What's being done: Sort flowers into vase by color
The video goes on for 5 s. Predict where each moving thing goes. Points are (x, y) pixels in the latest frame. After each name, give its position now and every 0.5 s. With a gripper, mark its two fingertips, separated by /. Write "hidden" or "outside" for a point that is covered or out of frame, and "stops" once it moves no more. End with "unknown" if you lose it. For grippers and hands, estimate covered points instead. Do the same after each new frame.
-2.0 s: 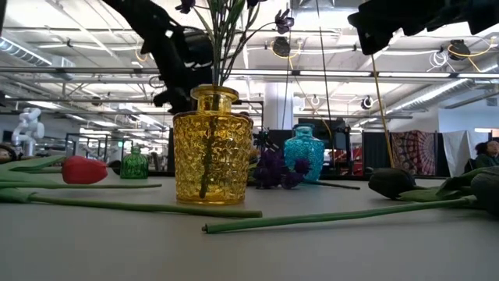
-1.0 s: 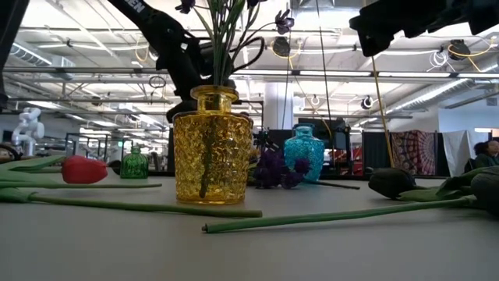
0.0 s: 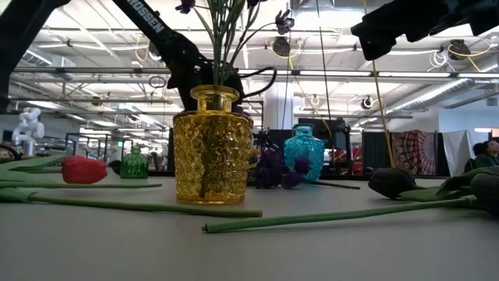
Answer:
purple flower sprig: (259, 171) (257, 171) (263, 170) (258, 165) (237, 135) (202, 69) (146, 23) (95, 16) (93, 20) (94, 25) (102, 27)
robot's left gripper: (224, 173)/(216, 176) (224, 181)/(216, 184) (220, 183)/(218, 184) (210, 180)/(209, 180) (199, 130)/(199, 130) (178, 74)/(178, 74) (157, 15)/(157, 15) outside outside outside outside

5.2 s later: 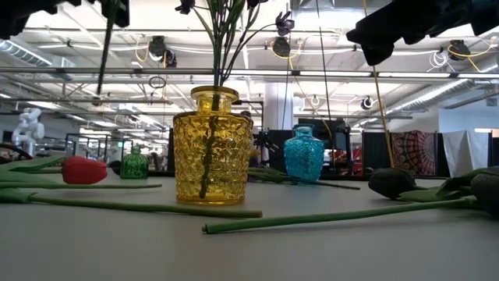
purple flower sprig: (109, 28) (147, 25) (182, 22) (187, 24) (207, 23) (215, 28) (222, 34) (224, 41) (226, 49) (227, 53) (228, 57)
robot's right gripper: (356, 28)/(348, 36) (362, 43)/(355, 51) (365, 50)/(357, 57) (376, 82)/(368, 88) (376, 83)/(369, 90) (376, 83)/(369, 90) (376, 83)/(369, 90) (376, 83)/(369, 90) (376, 83)/(369, 90) (376, 83)/(369, 90) (361, 88)/(358, 95)

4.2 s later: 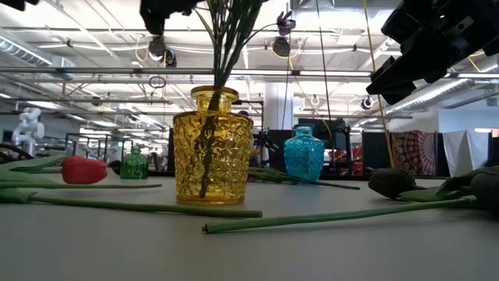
purple flower sprig: (277, 176) (277, 176) (277, 176) (277, 176) (277, 176) (277, 176) (277, 177) (276, 177) (265, 147) (248, 85) (256, 25)
robot's right gripper: (376, 83)/(369, 90) (373, 82)/(367, 90) (356, 91)/(355, 98) (322, 118)/(325, 122) (315, 161)/(320, 163) (317, 181)/(323, 182) (319, 187)/(323, 188) (321, 190)/(321, 190) (314, 165)/(314, 165) (295, 101)/(295, 101) (278, 36)/(278, 36)

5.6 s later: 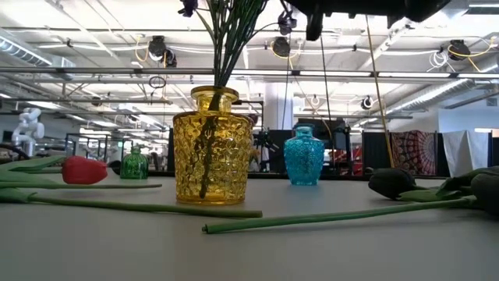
purple flower sprig: (282, 8) (283, 8) (286, 8) (291, 7) (296, 6) (298, 6) (300, 6) (299, 6) hidden hidden hidden
robot's right gripper: outside outside outside outside outside outside outside outside outside outside/(300, 5) outside

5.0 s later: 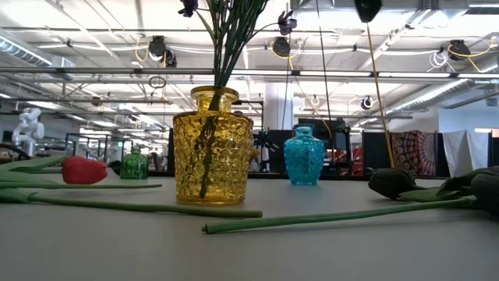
purple flower sprig: hidden (124, 22) (162, 16) (207, 25) (207, 31) (213, 37) (208, 48) (203, 60) (202, 63) stops
robot's left gripper: outside outside outside outside outside outside outside (208, 2)/outside outside (116, 9)/outside (115, 49)/(108, 45)
robot's right gripper: outside outside/(379, 2) outside/(395, 10) outside/(395, 12) outside/(399, 10) outside/(400, 10) outside/(400, 10) outside/(401, 11) outside/(401, 11) outside/(408, 14) (471, 44)/(436, 58)

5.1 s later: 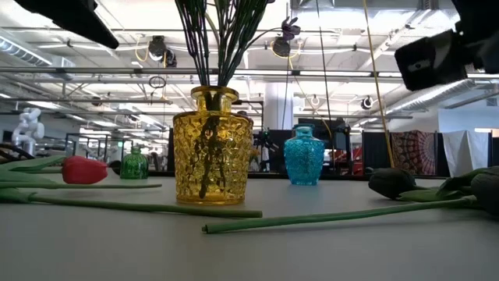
dark tulip: (483, 190) (483, 190) (483, 190) (483, 190) (483, 190) (450, 180) (440, 140) (428, 57) (388, 36) (343, 40) (303, 42)
tulip with long green stem: (382, 211) (382, 211) (382, 211) (382, 211) (382, 211) (377, 204) stops
robot's left gripper: (118, 45)/(112, 41) (121, 39)/(116, 34) (122, 38)/(117, 31) (122, 37)/(117, 30) (122, 37)/(117, 30) (123, 35)/(118, 28) (123, 35)/(118, 28) (123, 35)/(118, 28) (142, 17)/(145, 14) (150, 33)/(156, 34) (186, 30)/(190, 28)
robot's right gripper: (475, 62)/(438, 73) (484, 141)/(444, 137) (464, 173)/(430, 165) (467, 176)/(433, 169) (469, 195)/(434, 188) (457, 195)/(443, 191) (447, 183)/(446, 183) (423, 58)/(423, 58) outside (321, 2)/(321, 3) (292, 35)/(292, 35)

